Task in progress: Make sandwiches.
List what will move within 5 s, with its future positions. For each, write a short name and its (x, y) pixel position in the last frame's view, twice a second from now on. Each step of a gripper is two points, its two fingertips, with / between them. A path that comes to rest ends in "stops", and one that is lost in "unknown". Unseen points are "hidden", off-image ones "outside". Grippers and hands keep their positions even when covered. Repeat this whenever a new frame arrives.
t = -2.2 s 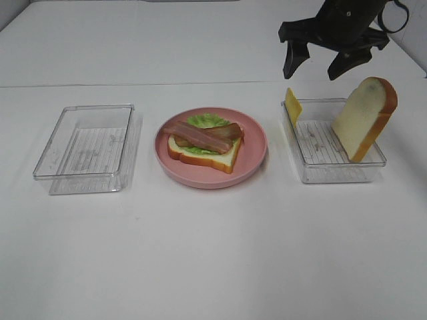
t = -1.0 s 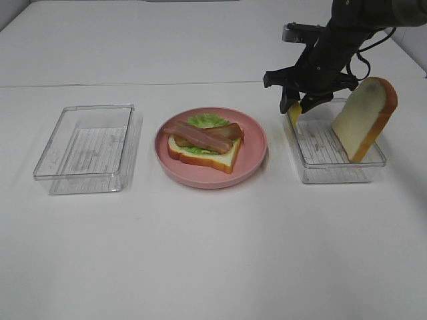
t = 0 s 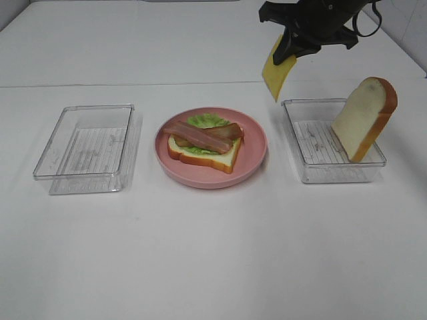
yellow cheese slice: (278, 68) (202, 85) (191, 117) (205, 135) (208, 140) stops
white bread slice: (365, 118) (365, 118) (365, 118) (365, 118) (365, 118) (365, 118) (365, 118) (365, 118) (365, 118) (361, 118) (309, 97)
black robot gripper: (276, 63)/(281, 61) (200, 79)/(205, 79) (187, 108)/(195, 109) (193, 119)/(226, 126) (218, 92)/(259, 101) (264, 53)/(312, 50) (331, 56)/(383, 48) (373, 68)/(425, 74) (360, 102)/(402, 105) (366, 108)/(384, 102) (318, 88)/(334, 88)

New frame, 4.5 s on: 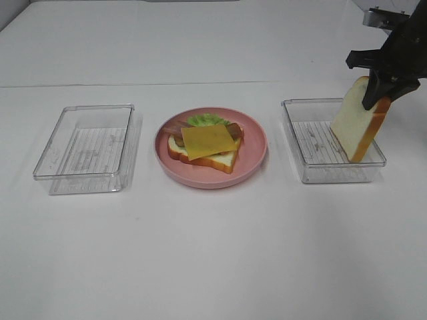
white bread slice: (361, 118) (305, 96) (250, 73) (209, 96) (198, 113) (199, 121) (204, 129) stops
black robot gripper: (366, 109)/(383, 102) (314, 86)/(330, 87) (262, 64)/(277, 72) (219, 88)/(232, 98) (207, 105)/(220, 116) (208, 111)/(225, 126) (219, 115)/(255, 139) (278, 127)/(326, 130) (359, 125)/(420, 117) outside outside

